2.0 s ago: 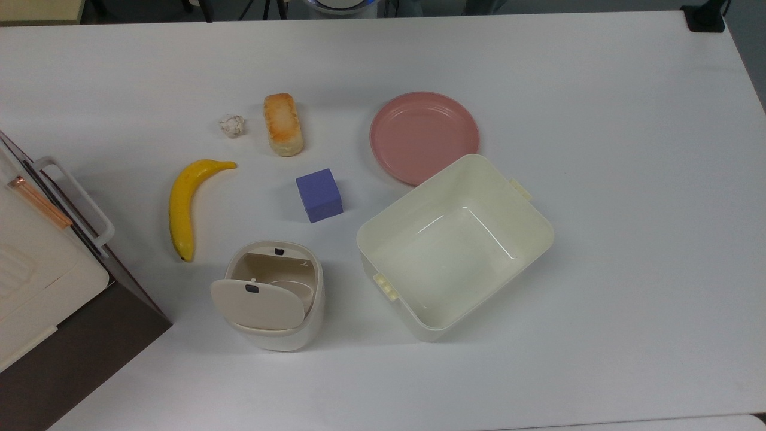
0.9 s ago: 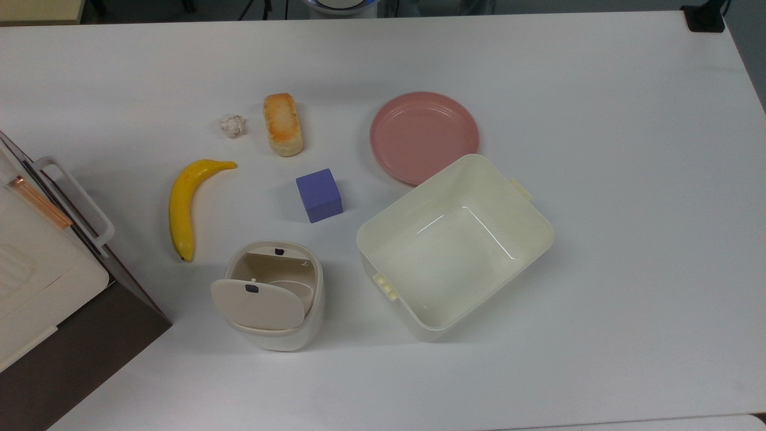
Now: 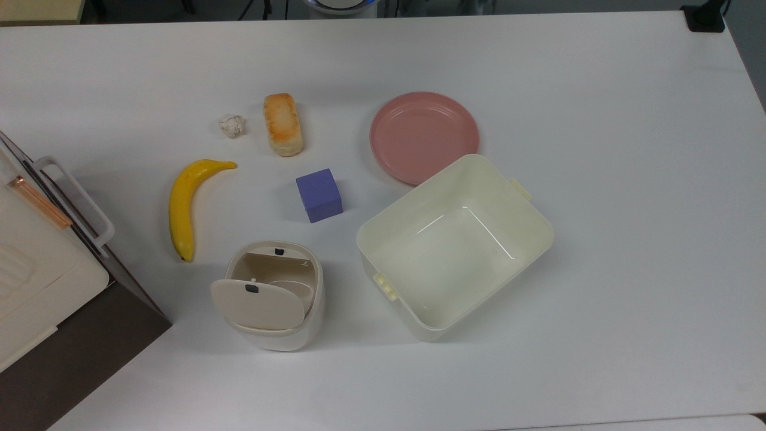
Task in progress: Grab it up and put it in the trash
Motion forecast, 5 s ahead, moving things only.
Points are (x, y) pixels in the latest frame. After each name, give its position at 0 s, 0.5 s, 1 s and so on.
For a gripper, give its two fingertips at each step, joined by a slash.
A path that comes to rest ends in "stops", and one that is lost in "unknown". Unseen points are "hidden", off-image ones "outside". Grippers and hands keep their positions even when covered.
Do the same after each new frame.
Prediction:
gripper: (198, 16)/(265, 15) (198, 19)/(265, 18) (200, 22)/(267, 21) (200, 23)/(267, 21) (200, 23)/(266, 22) (203, 37)/(265, 35) (196, 67)/(252, 66) (187, 98)/(240, 95) (210, 124)/(258, 117) (197, 123)/(245, 117) (200, 136)/(245, 128)

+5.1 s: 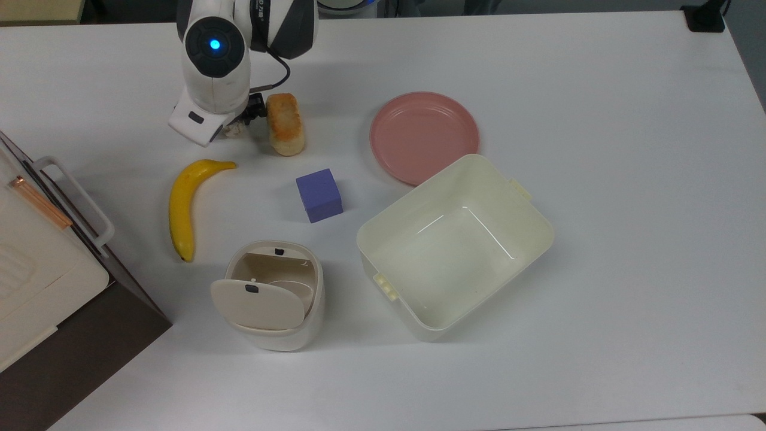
crumpled white paper ball: (232, 126) (229, 127) (215, 125) (213, 96) (264, 88) (281, 123) (299, 200) (292, 250) hidden hidden (294, 296)
gripper: (201, 136)/(246, 128) (216, 136)/(234, 133) (210, 138)/(222, 137) (212, 108)/(222, 108) (263, 101)/(274, 101) (273, 137)/(284, 137) (300, 214)/(312, 214) (289, 261)/(300, 261) (260, 278)/(271, 279) (241, 276)/(279, 278) (231, 269)/(280, 271)

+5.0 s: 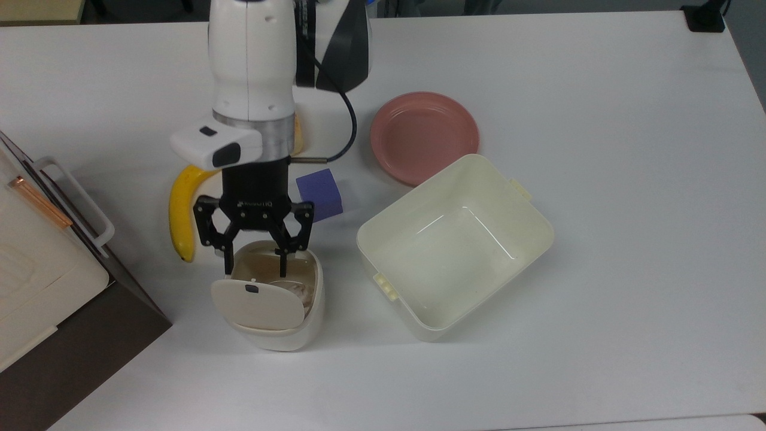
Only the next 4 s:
gripper: (231, 270)/(281, 272) (214, 164)/(265, 169) (196, 33)/(248, 42) (203, 2)/(259, 8) (200, 14)/(265, 20) (187, 18)/(252, 19) (204, 39)/(270, 38) (228, 51)/(292, 49) (245, 45)/(308, 43)

